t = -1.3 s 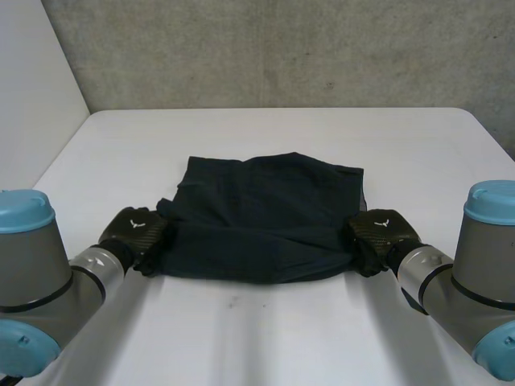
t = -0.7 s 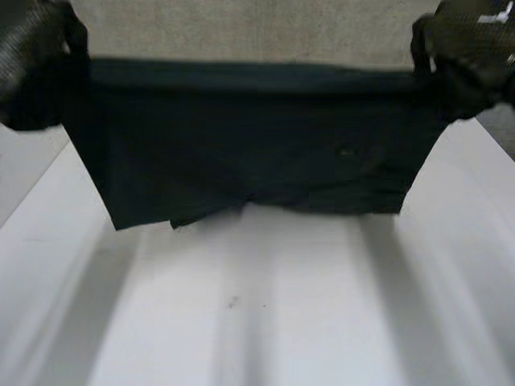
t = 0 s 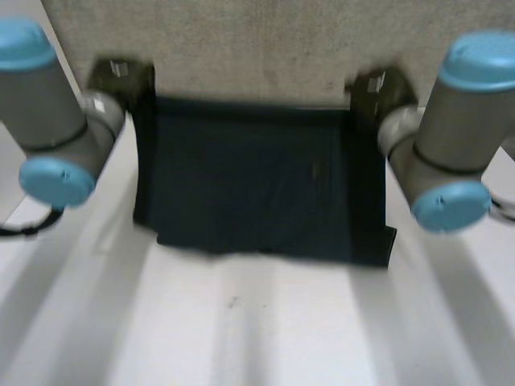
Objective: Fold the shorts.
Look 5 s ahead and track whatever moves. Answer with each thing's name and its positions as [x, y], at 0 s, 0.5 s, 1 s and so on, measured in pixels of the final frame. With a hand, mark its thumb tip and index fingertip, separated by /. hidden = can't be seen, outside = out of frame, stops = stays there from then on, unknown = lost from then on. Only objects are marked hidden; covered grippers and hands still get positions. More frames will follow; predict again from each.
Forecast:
dark navy shorts: [262, 179] [270, 87] [261, 200] [259, 277] [258, 279] [257, 276] [257, 274] [257, 272] [254, 268] [252, 265] [253, 262]
left robot hand: [142, 105]/[151, 83] outside [149, 251]/[159, 220] [132, 359]/[167, 275] [223, 197]/[250, 160] [236, 192]/[251, 170] [230, 188]/[256, 158] [234, 192]/[257, 165] [209, 208]/[223, 188] [182, 221]/[193, 197] [153, 253]/[172, 213]
right robot hand: [360, 115]/[350, 91] outside [347, 250]/[334, 223] [372, 342]/[352, 314] [356, 331]/[336, 301] [362, 326]/[343, 294] [363, 325]/[345, 294] [364, 325]/[345, 294] [364, 325]/[345, 293] [365, 325]/[346, 294] [368, 310]/[350, 276]

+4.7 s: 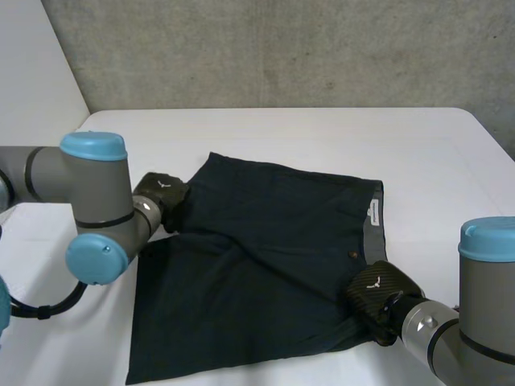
dark navy shorts: [252, 265] [253, 260] [254, 258] [265, 250] [264, 291] [280, 259] [294, 233] [293, 233] [296, 234] [301, 235] [271, 247]
left robot hand: [177, 224]/[188, 197] [137, 273]/[162, 224] [167, 382]/[192, 326] [163, 320]/[179, 277] [139, 384]/[150, 351] [183, 267]/[197, 234] [222, 174]/[239, 140] [196, 222]/[218, 166] [183, 270]/[200, 196] [179, 263]/[195, 187] [183, 237]/[196, 161]
right robot hand: [365, 326]/[347, 294] [370, 299]/[352, 264] [369, 295]/[351, 259] [371, 290]/[353, 253] [398, 348]/[376, 313] [387, 269]/[372, 234] [387, 192]/[377, 145] [399, 251]/[382, 195] [383, 272]/[373, 234] [323, 223]/[306, 192] [228, 238]/[212, 198]

